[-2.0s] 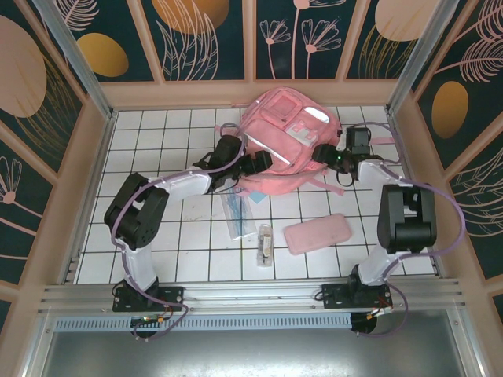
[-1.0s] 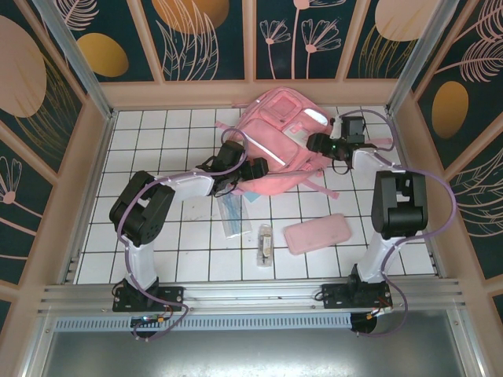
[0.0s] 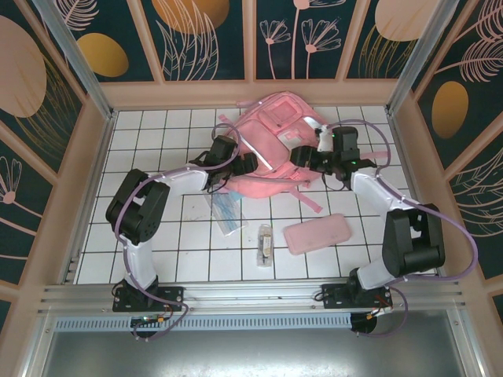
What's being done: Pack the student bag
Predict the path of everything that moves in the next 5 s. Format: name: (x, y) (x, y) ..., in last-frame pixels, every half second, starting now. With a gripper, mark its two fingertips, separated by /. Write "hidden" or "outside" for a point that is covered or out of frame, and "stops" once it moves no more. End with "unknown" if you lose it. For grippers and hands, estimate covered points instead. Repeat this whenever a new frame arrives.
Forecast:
pink backpack: (273, 146) (274, 146) (274, 145) (274, 145) (273, 145) (273, 145) (273, 145) (263, 150) (258, 153) (255, 154) (253, 154)
clear packet with blue contents: (225, 209) (224, 209) (223, 209) (224, 209) (224, 209) (224, 209) (224, 209) (214, 210) (210, 212) stops
blue sticky note pad: (235, 191) (234, 191) (233, 191) (233, 191) (233, 191) (233, 191) (233, 191) (221, 193) (217, 194) hidden hidden
robot's left gripper: (229, 166)/(251, 161) (223, 156)/(246, 153) (244, 156)/(265, 160) (278, 160)/(290, 166) (281, 165)/(289, 169) (278, 166)/(283, 168) (280, 167)/(281, 167) (271, 174)/(272, 174) (262, 180)/(263, 180) (271, 174)/(271, 174) (271, 174)/(271, 175)
robot's right gripper: (291, 156)/(303, 159) (311, 153)/(321, 160) (311, 152)/(311, 152) (310, 142)/(310, 142) (309, 143)/(309, 143) (308, 145)/(308, 145) (307, 145)/(307, 145) (311, 144)/(312, 144) (316, 135)/(320, 141) (300, 145)/(307, 154) (299, 152)/(301, 156)

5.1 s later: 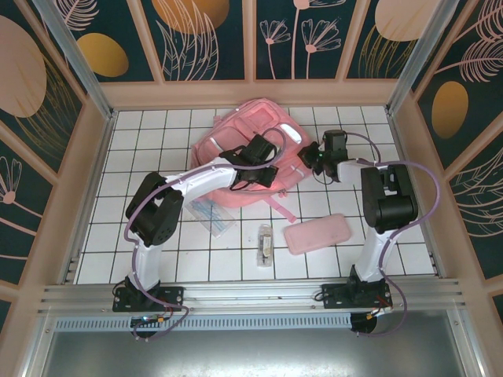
pink backpack: (253, 154) (256, 153) (264, 150) (264, 151) (263, 151) (267, 148) (271, 144) (270, 145) (272, 144) (274, 141) (281, 141)
robot's left gripper: (269, 175)/(270, 176) (254, 187)/(255, 187) (242, 181)/(243, 182) (254, 179)/(265, 182) (257, 193)/(260, 193) (255, 190)/(261, 191) (262, 164)/(274, 167) (270, 168)/(278, 171) (273, 175)/(282, 178) (274, 174)/(274, 175) (253, 179)/(254, 179)
robot's right gripper: (299, 155)/(299, 155) (302, 153)/(302, 153) (313, 149)/(313, 149) (308, 141)/(315, 149) (293, 161)/(300, 169) (292, 160)/(292, 160) (298, 142)/(298, 142) (298, 143)/(299, 144) (299, 144)/(299, 145) (300, 144)/(300, 144) (308, 144)/(308, 144)

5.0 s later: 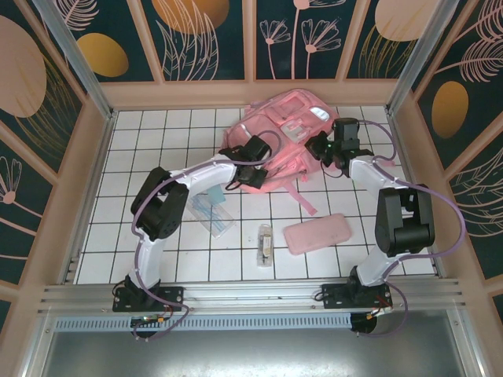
robot's left gripper: (254, 179)/(254, 179) (244, 174)/(248, 175) (243, 171)/(258, 167) (252, 165)/(265, 157) (256, 163)/(261, 161) (255, 147)/(255, 147) (255, 147)/(255, 147) (254, 145)/(256, 143) (261, 151)/(267, 151) (258, 177)/(259, 177) (251, 172)/(261, 175)
robot's right gripper: (308, 144)/(308, 144) (310, 143)/(310, 143) (309, 146)/(309, 146) (309, 148)/(309, 148) (309, 147)/(309, 147) (311, 151)/(311, 152) (300, 152)/(304, 159) (303, 154)/(303, 154) (300, 143)/(300, 144) (299, 139)/(299, 140) (300, 137)/(300, 138)

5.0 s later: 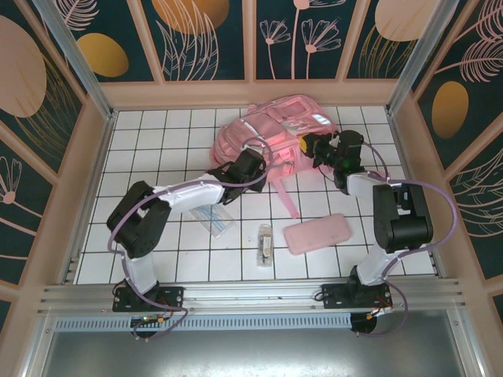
robot's left gripper: (251, 173)/(261, 175) (258, 156)/(273, 159) (265, 144)/(280, 146) (260, 147)/(274, 149) (259, 151)/(260, 151) (240, 155)/(241, 155) (260, 166)/(261, 166) (287, 164)/(288, 164) (281, 175)/(282, 175) (248, 164)/(248, 164) (234, 166)/(235, 166)
robot's right gripper: (300, 137)/(300, 138) (303, 131)/(303, 132) (301, 133)/(301, 133) (298, 134)/(298, 134) (298, 136)/(298, 136) (299, 138)/(299, 139) (308, 121)/(311, 129) (318, 139)/(324, 153) (290, 155)/(290, 155) (290, 156)/(290, 157) (297, 149)/(297, 150)

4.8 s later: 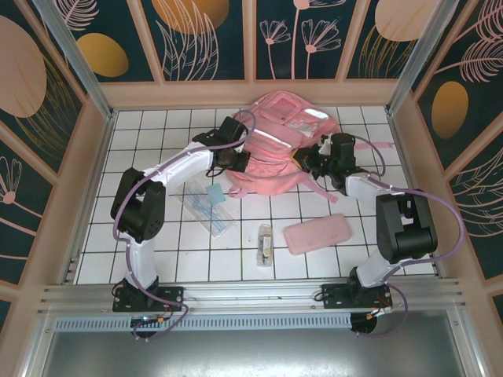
pink backpack: (281, 143) (277, 144) (273, 145) (270, 145) (272, 145) (275, 146) stops
robot's left gripper: (239, 164)/(240, 164) (258, 174)/(258, 174) (292, 176)/(293, 176) (284, 180)/(285, 180) (243, 175)/(244, 175) (228, 150)/(228, 150) (206, 159)/(229, 153) (230, 160)/(251, 155) (222, 159)/(245, 154) stops
robot's right gripper: (293, 155)/(293, 155) (309, 135)/(310, 137) (319, 138)/(327, 150) (295, 158)/(295, 158) (301, 152)/(302, 153) (301, 148)/(301, 148) (308, 145)/(324, 162) (321, 193)/(342, 215) (305, 225)/(324, 247) (303, 221)/(317, 246) (303, 221)/(318, 245)

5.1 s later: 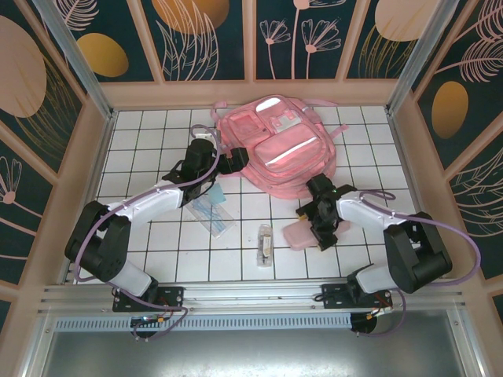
pink pencil case: (316, 229) (317, 232) (317, 220) (338, 190) (348, 170) (348, 158) (323, 148) (299, 141) hidden hidden hidden
robot's left gripper: (221, 156)/(244, 152) (222, 157)/(245, 153) (235, 152)/(255, 150) (267, 150)/(285, 159) (275, 159)/(289, 172) (283, 161)/(283, 161) (273, 131)/(273, 132) (278, 129)/(279, 129) (279, 128)/(279, 128) (277, 128)/(277, 128) (273, 124)/(277, 124)
robot's right gripper: (303, 221)/(318, 244) (304, 223)/(320, 246) (304, 216)/(323, 233) (329, 187)/(348, 204) (342, 167)/(360, 183) (340, 157)/(359, 171) (312, 150)/(328, 165) (287, 132)/(300, 151) (291, 143)/(298, 151) (266, 131)/(270, 137) (277, 151)/(289, 160)

